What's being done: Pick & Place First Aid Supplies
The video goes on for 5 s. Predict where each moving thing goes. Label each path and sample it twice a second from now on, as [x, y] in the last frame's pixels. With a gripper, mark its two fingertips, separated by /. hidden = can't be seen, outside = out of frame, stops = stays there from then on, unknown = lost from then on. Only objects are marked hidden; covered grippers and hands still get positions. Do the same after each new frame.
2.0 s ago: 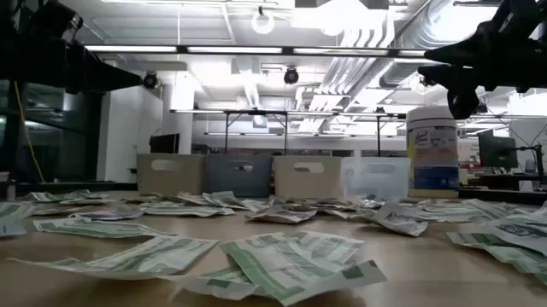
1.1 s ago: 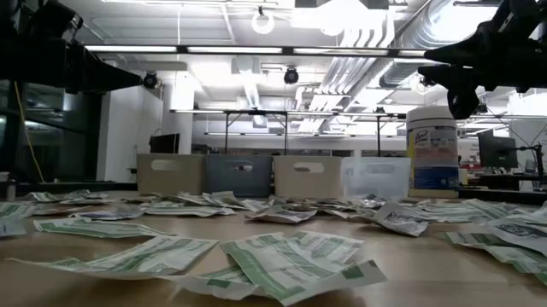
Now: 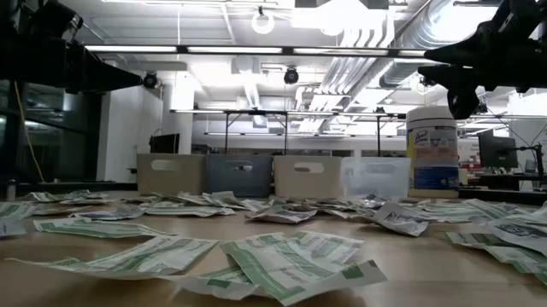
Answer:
robot's right gripper: [423, 58]/[418, 71] [423, 58]/[418, 71] [423, 58]/[418, 71] [424, 51]/[418, 64] [429, 50]/[425, 62] [418, 57]/[418, 68] [434, 106]/[437, 111] [436, 123]/[441, 128] [412, 163]/[438, 170] [397, 199]/[421, 204] [408, 216]/[427, 215]

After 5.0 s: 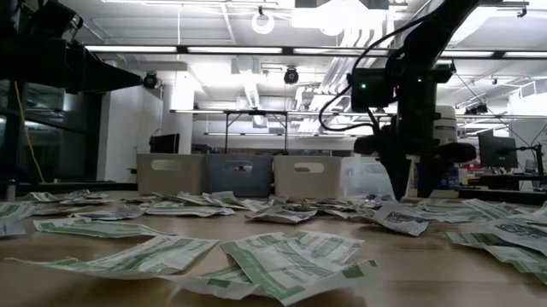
small white bandage packet: [419, 202] [420, 202] [421, 190] [407, 148] [386, 119] [376, 130] [368, 151] hidden hidden hidden hidden
robot's right gripper: [408, 216]/[427, 215] [418, 215]/[429, 214] [424, 207]/[425, 207] [399, 147]/[400, 147] [381, 120]/[381, 120] [360, 120]/[360, 120] [365, 154]/[365, 154] [364, 164]/[367, 165] [361, 163]/[372, 165] [369, 139]/[383, 143] [405, 113]/[415, 118]

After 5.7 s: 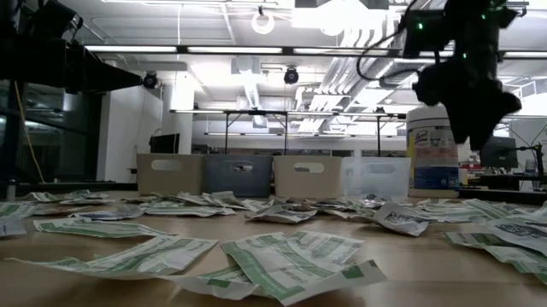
green and white bandage packet: [455, 205] [455, 205] [455, 202] [456, 198] [456, 194] [428, 169] [396, 151] [376, 153] [375, 166] hidden hidden
robot's right gripper: [462, 147]/[477, 154] [456, 187]/[474, 191] [447, 209]/[463, 210] [446, 207]/[457, 207] [438, 198]/[442, 198] [417, 180]/[418, 180] [373, 121]/[373, 121] [372, 157]/[372, 157] [368, 161]/[375, 161] [368, 137]/[381, 139] [420, 156]/[433, 158]

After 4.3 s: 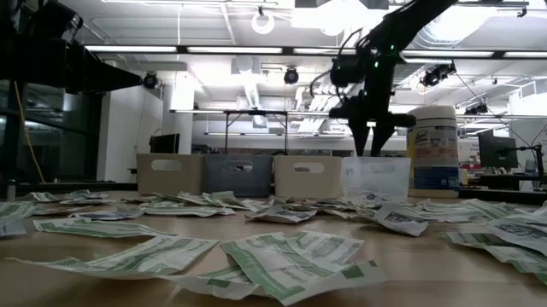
green and white bandage packet: [453, 207] [453, 207] [453, 207] [453, 207] [453, 207] [458, 201] [434, 165] [383, 131] [374, 143] [371, 171] hidden
robot's right gripper: [361, 154]/[373, 155] [395, 138]/[407, 141] [444, 182]/[458, 183] [447, 201]/[461, 201] [451, 218]/[462, 217] [455, 217]/[456, 217] [415, 176]/[415, 176] [379, 134]/[379, 134] [366, 148]/[366, 148] [359, 172]/[360, 172] [357, 171]/[366, 173]

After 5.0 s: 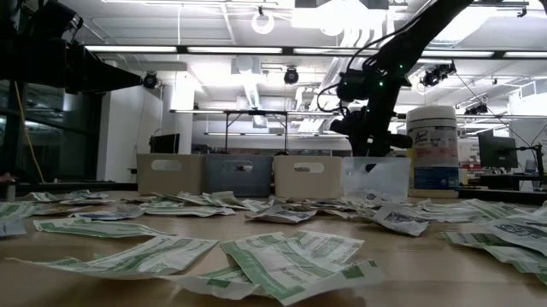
robot's right gripper: [357, 171]/[366, 173] [353, 167]/[361, 170] [359, 132]/[366, 136] [389, 121]/[394, 126] [413, 114]/[418, 122] [479, 132]/[489, 137] [472, 153]/[480, 157] [457, 184]/[451, 187] [438, 193]/[428, 192] [441, 200]/[431, 198] [447, 220]/[438, 217]

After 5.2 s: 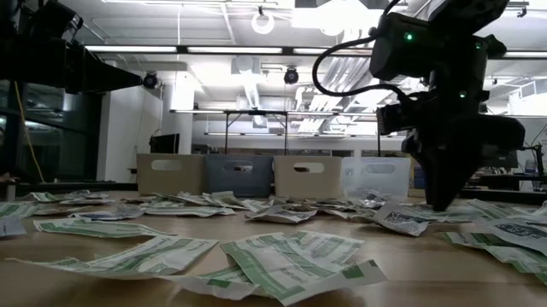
green and white bandage packet: [456, 211] [458, 188] [452, 161] [427, 138] [390, 131] [362, 144] [360, 162] [362, 175] hidden hidden hidden
robot's right gripper: [442, 220]/[437, 217] [446, 208]/[446, 208] [433, 162]/[433, 162] [409, 144]/[409, 144] [376, 131]/[376, 131] [354, 148]/[354, 148] [355, 158]/[356, 159] [354, 162]/[364, 163] [355, 141]/[369, 145] [381, 126]/[394, 130] [423, 154]/[439, 162]

